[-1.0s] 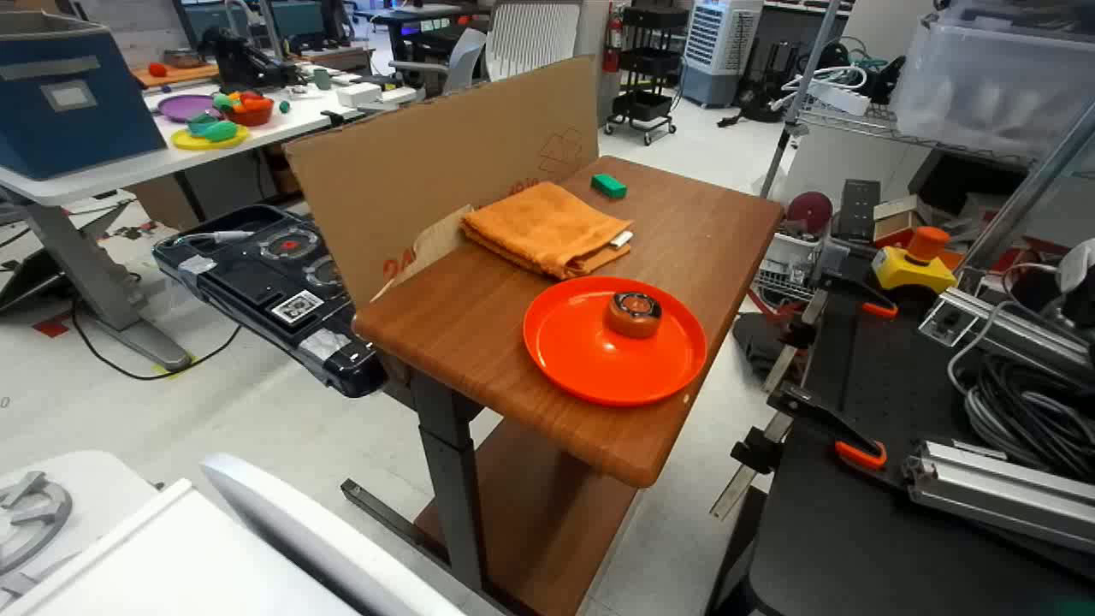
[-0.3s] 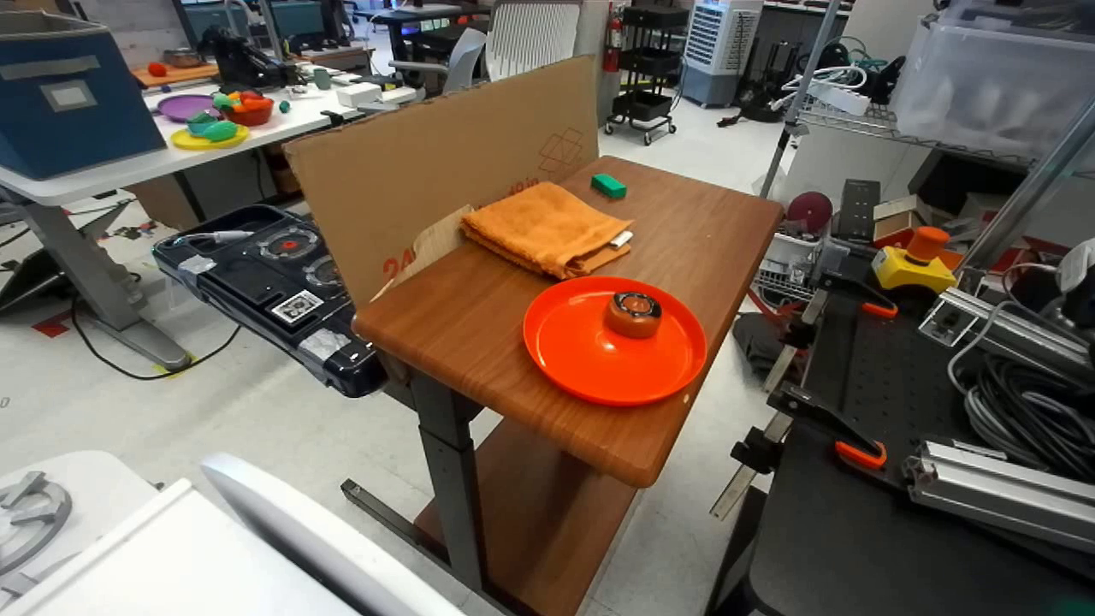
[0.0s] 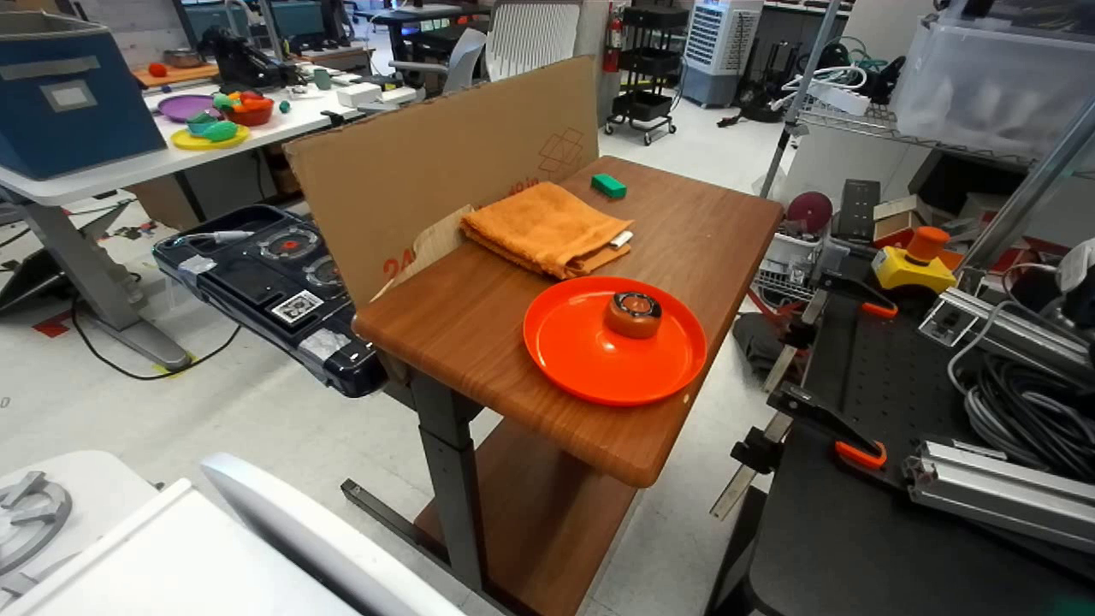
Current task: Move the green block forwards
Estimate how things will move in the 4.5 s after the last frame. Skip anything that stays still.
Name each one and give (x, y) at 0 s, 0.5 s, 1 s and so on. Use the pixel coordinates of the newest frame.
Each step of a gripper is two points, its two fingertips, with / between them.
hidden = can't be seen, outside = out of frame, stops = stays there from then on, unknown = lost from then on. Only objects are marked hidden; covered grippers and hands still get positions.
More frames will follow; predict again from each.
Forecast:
green block: (609, 185) (609, 185) (609, 185) (609, 185) (609, 185) (609, 185) (609, 185) (594, 175) (624, 200) (674, 241)
black robot gripper: outside outside outside outside (602, 146)/(649, 138) (589, 176)/(637, 166) (593, 191)/(623, 183) (584, 180)/(606, 174) (618, 204)/(638, 197) (672, 245)/(690, 236)

